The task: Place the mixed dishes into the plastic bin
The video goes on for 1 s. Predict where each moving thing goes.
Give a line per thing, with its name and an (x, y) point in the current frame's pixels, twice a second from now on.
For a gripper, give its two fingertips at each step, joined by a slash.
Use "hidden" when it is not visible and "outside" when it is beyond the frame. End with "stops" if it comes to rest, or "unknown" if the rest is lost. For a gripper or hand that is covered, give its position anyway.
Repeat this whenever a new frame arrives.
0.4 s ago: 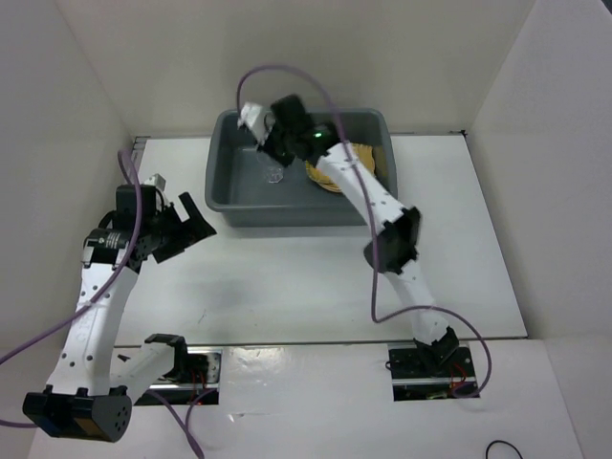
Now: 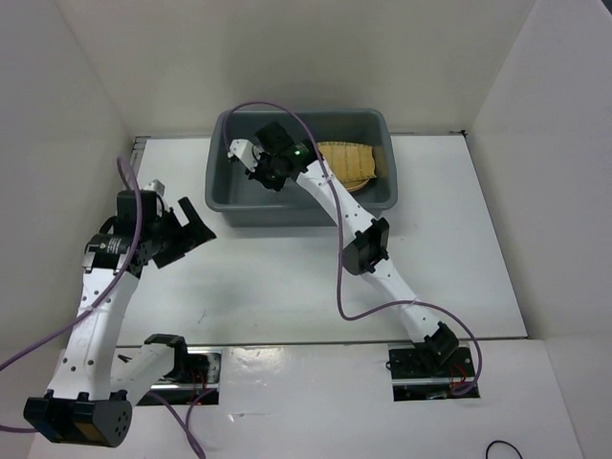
robot's left gripper: (184, 252)/(214, 235) (187, 250)/(216, 232) (178, 229)/(208, 214)
robot's right gripper: (267, 187)/(267, 186) (266, 200)/(271, 184) (315, 90)/(351, 70)

